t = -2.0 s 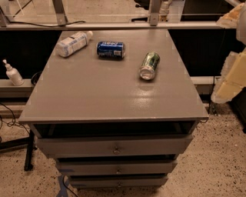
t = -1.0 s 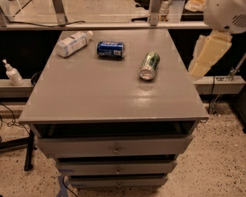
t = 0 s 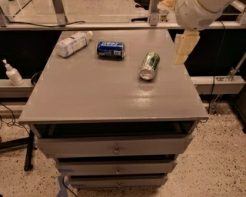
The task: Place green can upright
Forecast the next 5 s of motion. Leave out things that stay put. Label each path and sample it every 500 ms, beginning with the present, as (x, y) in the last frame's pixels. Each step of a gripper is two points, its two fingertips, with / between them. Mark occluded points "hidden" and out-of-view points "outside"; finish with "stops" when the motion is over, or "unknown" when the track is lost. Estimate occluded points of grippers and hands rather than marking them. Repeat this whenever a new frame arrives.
green soda can: (150, 66) (150, 66) (150, 66) (150, 66) (150, 66) (150, 66) (150, 66) (150, 66) (151, 67) (152, 67) (141, 65)
robot gripper: (158, 7)/(175, 67) (155, 8)/(176, 66) (146, 8)/(178, 60) (145, 6)/(182, 50) (147, 11)/(187, 46) (151, 26)/(191, 55) (151, 39)/(191, 64) (146, 50)/(186, 71) (139, 58)/(178, 73) (132, 66)/(169, 76) (128, 72)/(152, 74)

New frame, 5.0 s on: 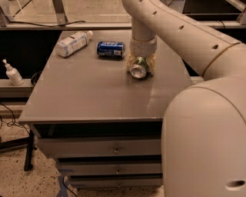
green soda can: (141, 65) (139, 63) (138, 57) (134, 40) (132, 34) (139, 31) (147, 29) (147, 29) (150, 27) (161, 33) (166, 39)
robot gripper: (128, 72)/(152, 74) (128, 69)/(149, 72) (126, 63)/(148, 67) (120, 45)/(143, 52) (117, 39)/(140, 47) (124, 36)/(146, 43) (134, 35)/(155, 39) (134, 36)/(154, 39) (137, 36)/(155, 37) (148, 43)/(163, 40) (155, 50)/(168, 44)

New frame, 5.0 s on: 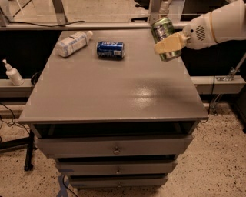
green soda can: (166, 39) (164, 48) (162, 56) (161, 63) (163, 68) (165, 74) (165, 77) (164, 79) (162, 82) (141, 82) (131, 82)
robot gripper: (155, 50)/(168, 44) (154, 58)/(164, 50) (152, 66)/(161, 56) (152, 73)/(159, 61) (153, 79)/(161, 66) (154, 85)/(163, 71) (154, 88)/(162, 73) (153, 91)/(161, 74) (152, 95)/(159, 75) (159, 109)/(159, 71) (162, 111)/(164, 70)

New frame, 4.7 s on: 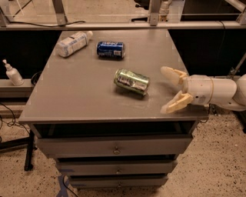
robot gripper: (161, 111)/(161, 70) (163, 110)/(165, 70) (161, 106)/(167, 66) (158, 99)/(168, 59) (147, 94)/(163, 52) (135, 92)/(152, 49) (126, 92)/(144, 49) (120, 93)/(138, 51) (117, 92)/(135, 53) (118, 95)/(133, 57) (121, 93)/(131, 65)

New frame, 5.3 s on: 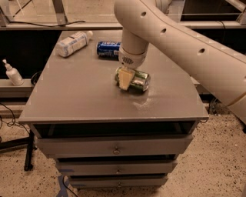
green soda can: (133, 79) (136, 76) (139, 70) (141, 62) (144, 55) (149, 54) (156, 54) (162, 59) (169, 64) (169, 66) (170, 68)
robot gripper: (123, 90)/(130, 72) (126, 86)/(133, 69) (128, 78)/(136, 63) (129, 67)/(138, 56) (132, 58)/(141, 48) (139, 55)/(147, 44) (147, 55)/(155, 44) (155, 61)/(161, 49) (163, 67)/(167, 55) (164, 69)/(169, 57) (165, 71)/(170, 59)

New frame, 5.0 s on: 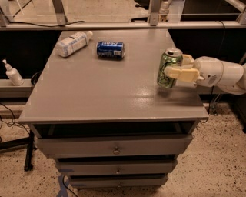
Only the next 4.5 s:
green soda can: (170, 68) (172, 71) (173, 75) (170, 80) (168, 81) (169, 83) (169, 85) stops
robot gripper: (165, 71)/(170, 59) (168, 75)/(173, 62) (169, 78)/(174, 65) (166, 84)/(170, 69) (164, 86)/(168, 70) (165, 88)/(168, 71) (166, 93)/(167, 72) (181, 101)/(165, 66) (194, 99)/(176, 58) (220, 83)/(202, 37)

